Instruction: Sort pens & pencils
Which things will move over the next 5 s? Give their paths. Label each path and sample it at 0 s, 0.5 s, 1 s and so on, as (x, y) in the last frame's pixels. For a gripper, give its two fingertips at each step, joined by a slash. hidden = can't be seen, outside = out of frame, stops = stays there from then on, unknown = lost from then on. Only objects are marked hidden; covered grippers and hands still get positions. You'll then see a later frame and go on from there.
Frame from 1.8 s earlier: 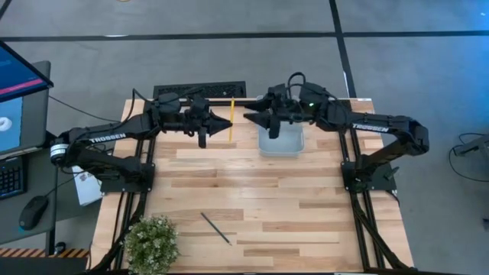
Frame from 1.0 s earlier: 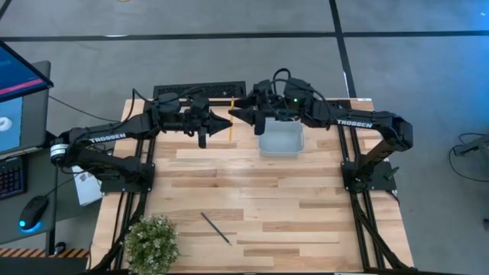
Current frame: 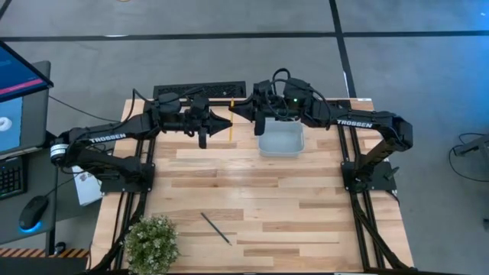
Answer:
yellow pencil: (231, 119) (247, 125) (262, 131) (275, 138) (281, 143) stops
robot's left gripper: (232, 122)/(232, 122) (233, 122)/(232, 125) (222, 123)/(221, 128) (220, 125)/(220, 130) (218, 128)/(219, 132) (218, 127)/(219, 132) (218, 126)/(219, 132) (218, 155)/(214, 167) (220, 189)/(213, 200) (213, 210)/(205, 219) (211, 214)/(204, 222)
robot's right gripper: (229, 109)/(229, 107) (229, 110)/(230, 109) (244, 122)/(244, 121) (265, 129)/(266, 127) (268, 140)/(269, 138) (268, 139)/(270, 136) (267, 132)/(269, 128) (263, 123)/(268, 115) (264, 125)/(269, 117) (254, 136)/(259, 130) (250, 135)/(255, 129)

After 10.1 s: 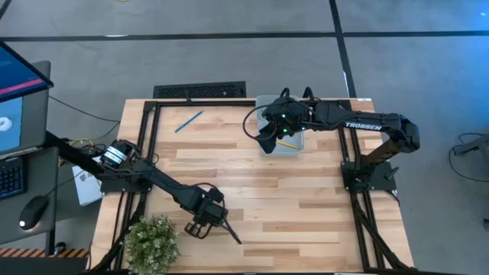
dark green pencil: (222, 225) (221, 223) (220, 222) (222, 207) (224, 188) (227, 157) (229, 125) (229, 104) (230, 99) (231, 95) (234, 95)
robot's left gripper: (211, 216)/(208, 219) (210, 217)/(210, 218) (209, 216)/(209, 216) (210, 209)/(210, 209) (212, 187)/(212, 187) (214, 155)/(214, 156) (222, 132)/(222, 132) (225, 115)/(225, 116) (227, 110)/(227, 110) (231, 108)/(231, 109) (233, 109)/(233, 110)
robot's right gripper: (255, 139)/(260, 132) (255, 139)/(260, 132) (255, 139)/(260, 132) (255, 139)/(260, 132) (255, 139)/(260, 132) (256, 135)/(262, 128) (248, 121)/(253, 115) (242, 112)/(245, 105) (237, 101)/(240, 94) (237, 96)/(239, 88) (238, 94)/(240, 86)

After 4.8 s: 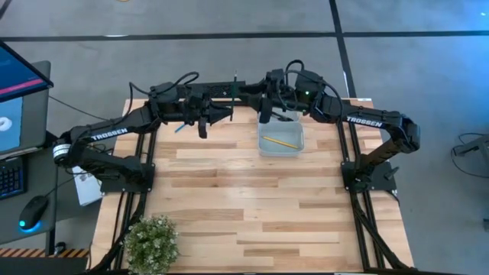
dark green pencil: (234, 95) (234, 95) (234, 95) (234, 96) (234, 96) (233, 96) (232, 94) (232, 93) (232, 93) (235, 99) (261, 117)
robot's left gripper: (233, 110)/(233, 110) (233, 109)/(233, 109) (233, 109)/(233, 110) (233, 110)/(233, 110) (233, 110)/(233, 111) (233, 111)/(233, 111) (232, 107)/(232, 107) (232, 107)/(232, 107) (232, 105)/(232, 106) (232, 104)/(231, 108) (223, 113)/(222, 119)
robot's right gripper: (238, 95)/(240, 87) (237, 95)/(239, 87) (237, 94)/(239, 86) (237, 93)/(239, 85) (237, 92)/(239, 83) (224, 94)/(227, 85) (225, 94)/(228, 86) (226, 92)/(227, 89) (227, 92)/(227, 90) (228, 97)/(229, 95) (252, 114)/(253, 112)

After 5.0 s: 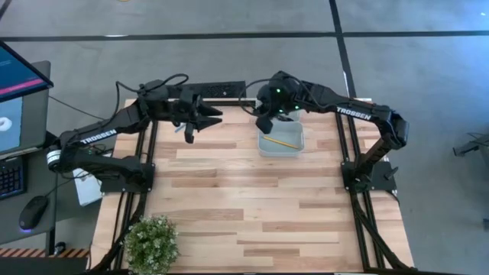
dark green pencil: (261, 117) (277, 128) (280, 136) (280, 141) (280, 141) (280, 141) (280, 142) stops
robot's right gripper: (252, 114)/(253, 112) (271, 127)/(272, 125) (274, 141)/(275, 139) (275, 142)/(276, 140) (274, 141)/(275, 139) (273, 140)/(274, 138) (275, 138)/(276, 136) (275, 142)/(275, 139) (277, 144)/(278, 142) (278, 146)/(279, 142) (272, 140)/(276, 132)

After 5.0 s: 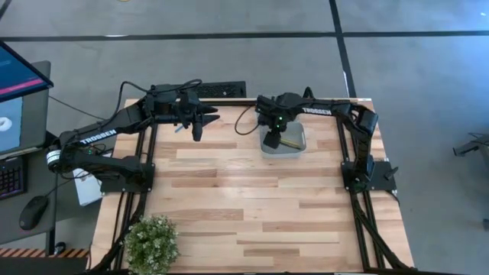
small potted plant: (151, 244) (151, 244) (151, 244) (151, 244) (151, 244) (151, 244) (147, 240) (145, 236) (145, 235) stops
robot's left gripper: (218, 110)/(220, 115) (214, 114)/(215, 119) (209, 110)/(213, 117) (204, 105)/(211, 115) (191, 113)/(200, 120) (193, 113)/(203, 120) (190, 106)/(200, 112) (189, 108)/(199, 114) (187, 113)/(197, 118) (186, 116)/(195, 122) (189, 119)/(199, 123)
robot's right gripper: (272, 140)/(276, 132) (256, 108)/(261, 99) (275, 82)/(280, 72) (292, 87)/(297, 77) (288, 100)/(293, 92) (280, 107)/(284, 98) stops

